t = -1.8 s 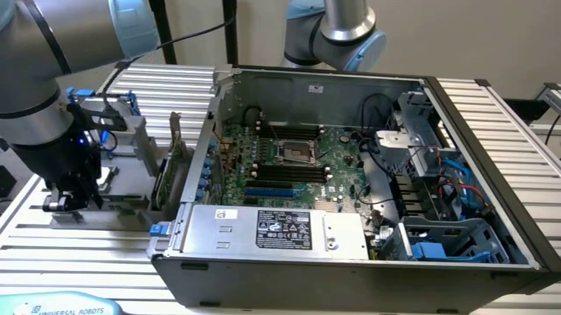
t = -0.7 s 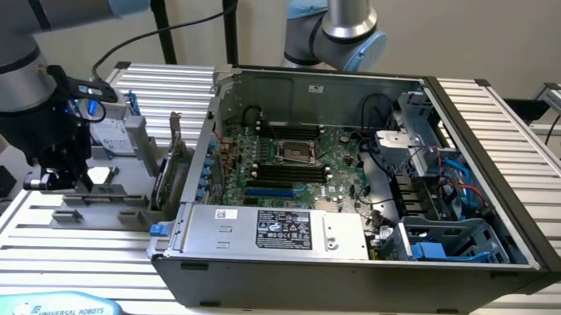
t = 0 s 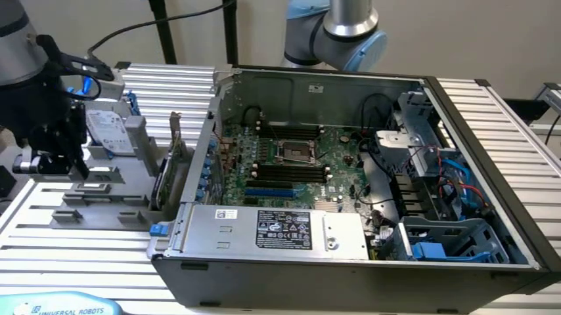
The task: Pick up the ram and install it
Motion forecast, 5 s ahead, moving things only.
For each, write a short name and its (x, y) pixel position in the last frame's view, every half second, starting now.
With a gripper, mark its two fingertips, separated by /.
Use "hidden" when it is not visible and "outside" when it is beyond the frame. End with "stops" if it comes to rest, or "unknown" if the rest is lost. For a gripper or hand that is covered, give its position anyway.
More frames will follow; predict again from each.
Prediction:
green RAM stick: (75, 175) (76, 166) (80, 156) (89, 145) (101, 136) (115, 128) (129, 120) (145, 115) (165, 115) (184, 115) (205, 114)
gripper: (80, 174)/(79, 176) (81, 164)/(80, 166) (86, 153)/(85, 155) (96, 142)/(95, 144) (109, 131)/(108, 133) (123, 120)/(122, 122) (138, 112)/(138, 113) (158, 111)/(157, 113) (177, 111)/(176, 113) (196, 111)/(196, 112) (215, 110)/(215, 112)

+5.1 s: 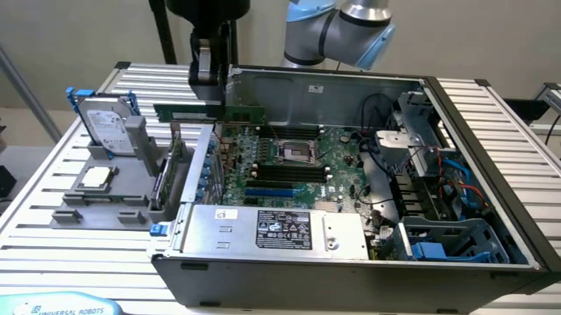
green RAM stick: (209, 114) (228, 113) (245, 110) (259, 107) (271, 104) (281, 102) (289, 102) (293, 104) stops
gripper: (219, 110)/(219, 112) (238, 109)/(238, 111) (254, 107)/(254, 109) (267, 104)/(267, 106) (278, 101)/(279, 102) (287, 99)/(288, 100) (294, 99)/(295, 100) (300, 101)/(300, 103) stops

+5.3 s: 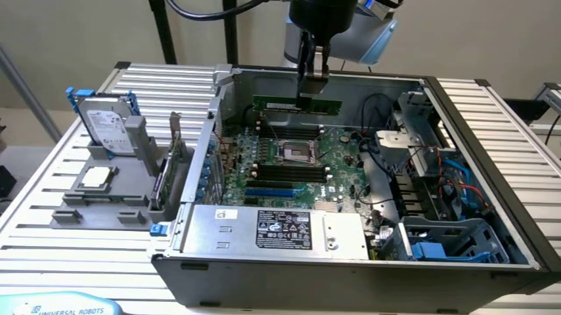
green RAM stick: (296, 106) (296, 106) (296, 108) (295, 111) (295, 112) (294, 112) (293, 115) (292, 119) (291, 126) (291, 131) (292, 136)
gripper: (302, 103)/(302, 104) (302, 103)/(302, 104) (302, 105)/(302, 106) (301, 109)/(301, 110) (299, 110)/(299, 112) (298, 110)/(298, 111) (297, 113)/(297, 114) (296, 117)/(297, 119) (296, 123)/(296, 125) (296, 129)/(296, 131) (296, 134)/(296, 135)

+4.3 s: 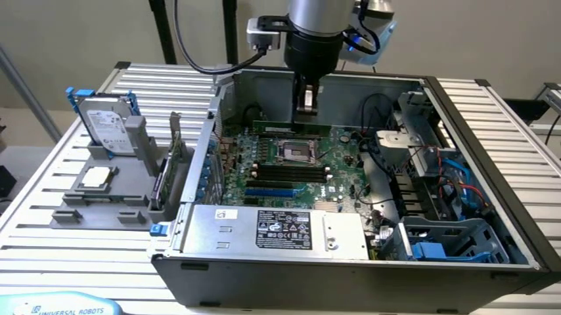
green RAM stick: (291, 129) (292, 134) (293, 139) (293, 144) (294, 149) (294, 154) (294, 158) (293, 162) (293, 165) stops
gripper: (296, 127)/(296, 129) (296, 132)/(296, 134) (297, 137)/(297, 138) (298, 142)/(299, 143) (299, 147)/(299, 148) (299, 151)/(299, 152) (298, 155)/(298, 156) (298, 159)/(298, 160) (297, 162)/(297, 163) (297, 166)/(297, 167) (297, 167)/(297, 169)

